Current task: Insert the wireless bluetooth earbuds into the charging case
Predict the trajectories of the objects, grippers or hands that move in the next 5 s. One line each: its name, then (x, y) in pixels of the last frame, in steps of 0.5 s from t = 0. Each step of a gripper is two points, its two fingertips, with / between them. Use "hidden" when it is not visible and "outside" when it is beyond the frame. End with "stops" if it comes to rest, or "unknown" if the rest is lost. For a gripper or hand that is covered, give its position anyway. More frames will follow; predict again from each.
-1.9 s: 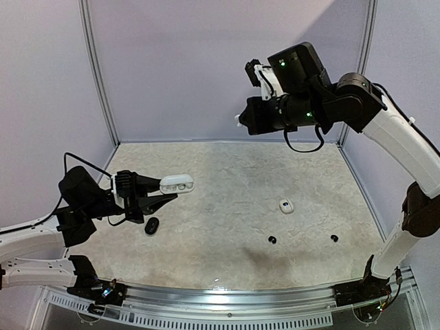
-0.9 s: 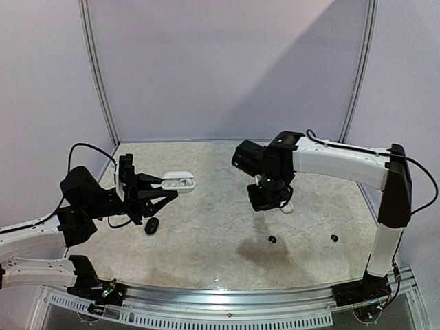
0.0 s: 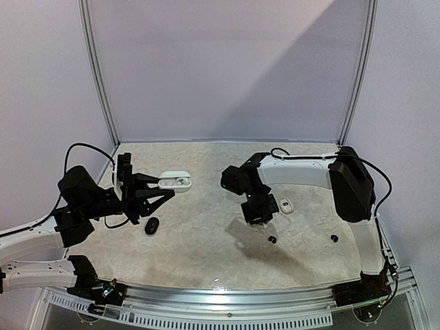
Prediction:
white earbud: (261, 225) (260, 225) (259, 225) (259, 225) (259, 226) (259, 229) (261, 236) stops
robot's right gripper: (262, 223)/(265, 222) (251, 225)/(257, 223) (259, 213)/(265, 211) (264, 222)/(267, 220) (262, 220)/(263, 219) (260, 224)/(261, 224) (267, 234)/(268, 234) (264, 221)/(269, 220) (264, 231)/(268, 230) (263, 235)/(267, 233) (261, 235)/(267, 234)

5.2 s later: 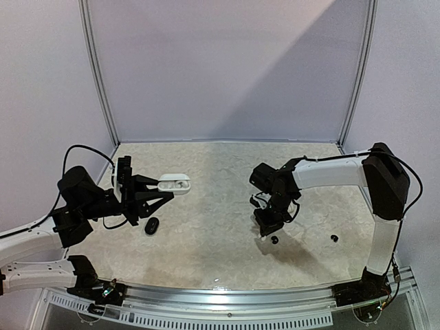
white open charging case: (174, 184) (175, 185) (177, 187) (177, 186) (178, 188) stops
white earbud: (263, 237) (237, 186) (207, 139) (165, 179) (168, 188) (171, 190) (173, 193) (173, 194) (174, 194) (176, 194) (180, 193)
white earbud: (166, 185) (168, 186) (170, 187) (169, 188) (171, 190) stops
robot's left gripper: (171, 184)/(172, 193) (171, 184)/(172, 193) (175, 187)/(175, 196) (176, 186)/(176, 194) (177, 188)/(177, 197) stops
robot's right gripper: (263, 235)/(265, 234) (256, 226)/(257, 226) (210, 133)/(210, 133) (163, 180)/(163, 179) (168, 184)/(168, 183) (172, 186)/(172, 185) (175, 189)/(175, 188) (174, 191)/(174, 190) (174, 192)/(174, 190) (174, 195)/(174, 187) (182, 192)/(183, 184)

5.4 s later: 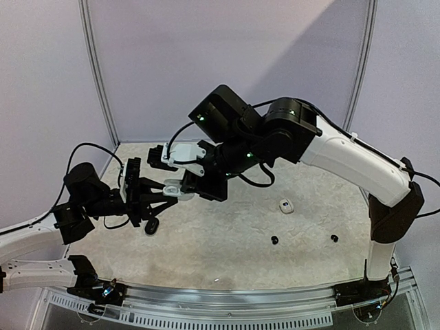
white earbud: (184, 192) (183, 195) (183, 198) (183, 196) (184, 188) (184, 185) (184, 183) (184, 185) (183, 188) (182, 188) (182, 191)
robot's right gripper: (184, 189)/(184, 184) (184, 191)/(184, 189) (183, 197)/(182, 195) (184, 192)/(184, 190) (185, 183)/(185, 182) (188, 176)/(188, 175) (184, 176)/(184, 175) (184, 179)/(185, 178) (182, 182)/(182, 180) (182, 184)/(182, 183) (181, 186)/(181, 185)

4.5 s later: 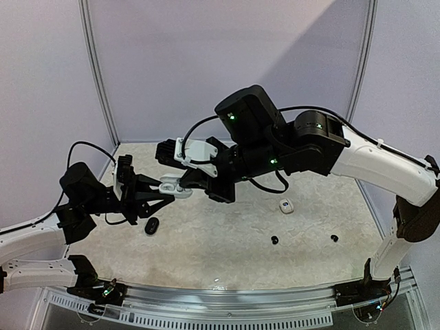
robot's right gripper: (182, 184)/(182, 183) (181, 187)/(181, 185) (183, 190)/(183, 185) (183, 193)/(183, 183) (184, 193)/(185, 181) (181, 188)/(182, 175) (181, 188)/(182, 174) (177, 167)/(180, 153) (175, 147)/(181, 137) (174, 171)/(179, 161) (184, 167)/(194, 150)

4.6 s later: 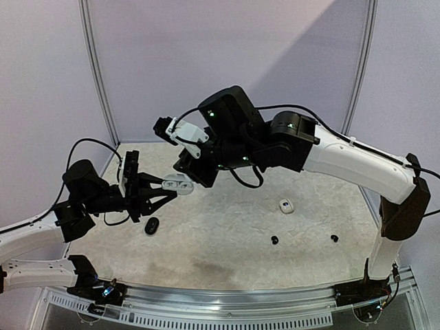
robot's right gripper: (174, 170)/(179, 160) (187, 167)/(197, 147) (175, 183)/(183, 155) (176, 181)/(182, 158) (179, 180)/(186, 158) (181, 174)/(189, 156) (184, 151)/(189, 139) (178, 181)/(179, 175) (183, 179)/(184, 174) (181, 180)/(182, 175) (177, 181)/(178, 176)

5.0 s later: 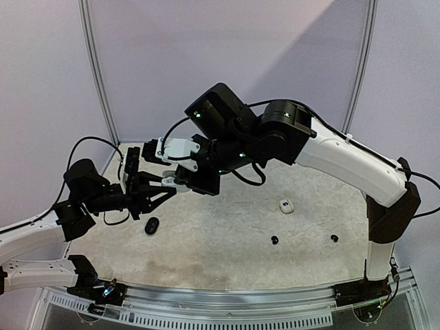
white earbud: (184, 184) (184, 184) (184, 184) (184, 184) (184, 186) (184, 188) (183, 189) (182, 187) (184, 169) (199, 143) hidden
white earbud: (170, 181) (170, 182) (170, 182) (170, 183) (171, 185) (171, 187) (170, 186) (168, 184) (167, 180) (167, 178) (166, 190)
robot's left gripper: (174, 183)/(175, 190) (174, 182)/(175, 189) (174, 182)/(175, 190) (174, 184)/(175, 192) (175, 187)/(175, 195) (176, 188)/(176, 196) (177, 189)/(176, 197) (174, 185)/(173, 194) (172, 179)/(173, 188) (171, 178)/(173, 185) (171, 189)/(171, 199)
robot's right gripper: (176, 182)/(177, 175) (176, 179)/(177, 171) (184, 177)/(185, 172) (187, 182)/(188, 176) (187, 185)/(188, 179) (186, 188)/(187, 181) (185, 185)/(185, 183) (182, 182)/(182, 181) (183, 170)/(183, 169) (198, 134)/(198, 134) (264, 152)/(265, 152)

